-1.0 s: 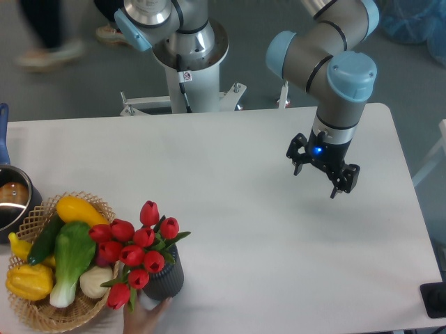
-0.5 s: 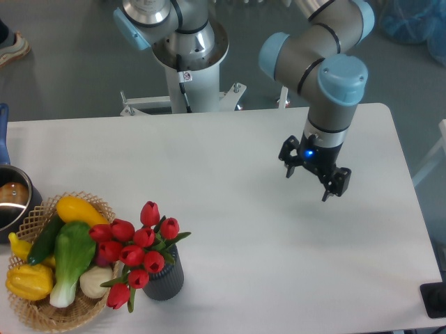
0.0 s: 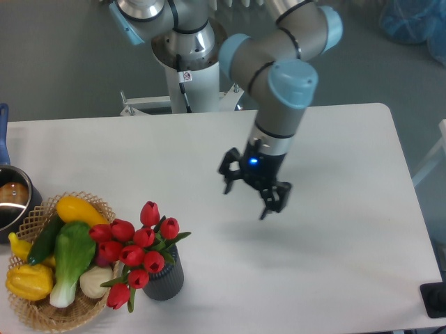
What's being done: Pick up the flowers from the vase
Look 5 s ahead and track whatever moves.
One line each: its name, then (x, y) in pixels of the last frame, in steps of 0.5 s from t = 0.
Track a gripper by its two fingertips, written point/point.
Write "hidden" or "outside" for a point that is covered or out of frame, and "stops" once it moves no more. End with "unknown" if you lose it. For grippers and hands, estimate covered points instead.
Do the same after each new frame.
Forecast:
red tulip bouquet: (139, 255) (139, 255) (139, 255) (139, 255) (136, 253) (136, 253) (144, 245) (155, 230) (161, 217) (163, 206) (165, 195)
gripper: (261, 216)/(228, 194) (199, 236)/(169, 205) (189, 256)/(159, 221) (172, 261)/(144, 224) (151, 256)/(132, 228) (145, 244)/(144, 244) (156, 236)/(156, 236) (166, 220)/(165, 219) (170, 207)/(170, 207) (166, 200)/(166, 200) (162, 188)/(162, 188)

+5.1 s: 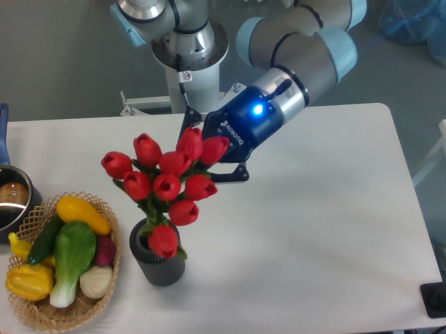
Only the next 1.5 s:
red tulip bouquet: (165, 193) (218, 203) (270, 211) (317, 207)
gripper: (166, 185)/(165, 185) (214, 175)/(214, 175) (274, 208)/(274, 208) (327, 195)/(327, 195)

